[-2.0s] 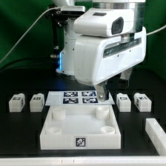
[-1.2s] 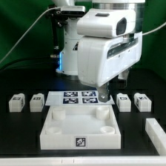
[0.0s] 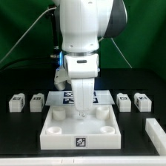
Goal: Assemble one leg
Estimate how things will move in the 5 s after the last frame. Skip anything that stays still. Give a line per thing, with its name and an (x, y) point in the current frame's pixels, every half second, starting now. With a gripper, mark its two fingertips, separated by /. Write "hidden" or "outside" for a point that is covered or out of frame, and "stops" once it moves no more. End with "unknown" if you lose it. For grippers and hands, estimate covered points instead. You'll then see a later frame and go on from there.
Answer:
white square tabletop: (81, 127) (81, 127) (81, 127) (91, 130) (112, 135) (114, 138) (117, 140) stops
gripper: (83, 114)/(82, 102) (82, 111)/(82, 106) (82, 109)/(82, 108) (83, 109)/(83, 108) (108, 117)/(108, 116) (113, 121)/(112, 120) (113, 124)/(111, 117) (113, 128)/(110, 114) (113, 128)/(110, 114) (127, 105)/(134, 95) (136, 98)/(154, 91)

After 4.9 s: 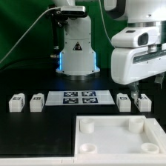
white table leg with markers: (143, 102) (143, 102) (143, 102) (143, 102) (143, 102) (143, 102) (145, 102) (146, 99) (143, 85) (140, 71) (141, 62)
gripper: (139, 96)/(155, 89) (133, 98)/(158, 94) (143, 94)/outside (137, 98)/(160, 94) (139, 98)/(162, 98) (137, 100)/(159, 100) (138, 101)/(156, 101) (142, 101)/(152, 101) (142, 101)/(152, 101) (134, 82)/(146, 81) (134, 64)/(147, 62)

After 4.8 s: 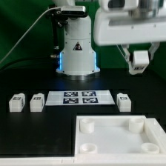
white table leg with markers: (139, 62) (144, 61) (149, 60) (151, 64) (145, 82) (143, 93) (146, 112) (150, 121) (152, 127) (153, 131) (151, 131)
gripper: (133, 59)/(146, 58) (137, 63)/(150, 62) (148, 48)/(163, 46) (142, 53)/(158, 52) (133, 73)/(150, 72) (134, 88)/(150, 87) (137, 103)/(153, 101) (143, 115)/(159, 113) (144, 122)/(160, 119) (143, 124)/(159, 121) (137, 126)/(163, 122)

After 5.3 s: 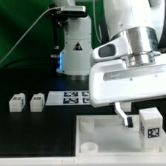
gripper: (133, 126)/outside (132, 127)/outside (130, 113)/outside (132, 116)/outside (138, 126)/outside (144, 125)/(161, 122) (144, 124)/(161, 126) (146, 123)/(158, 129) (155, 122)/(164, 129) (143, 116)/outside (137, 123)/outside

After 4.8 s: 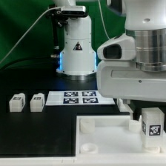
gripper: (140, 119)/outside (137, 126)/outside (145, 125)/(162, 126) (143, 123)/(154, 129) (146, 121)/(151, 128) (141, 118)/outside (138, 123)/outside (145, 124)/outside (145, 123)/(161, 127) (151, 122)/(159, 129) (147, 120)/(165, 131)

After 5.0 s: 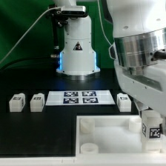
gripper: (147, 120)/(165, 131) (139, 123)/outside (133, 131)/outside (142, 129)/(159, 128) (141, 127)/(154, 131) (147, 125)/(154, 132) (139, 122)/outside (136, 127)/outside (145, 126)/outside (150, 125)/(163, 131) (156, 126)/(158, 133)

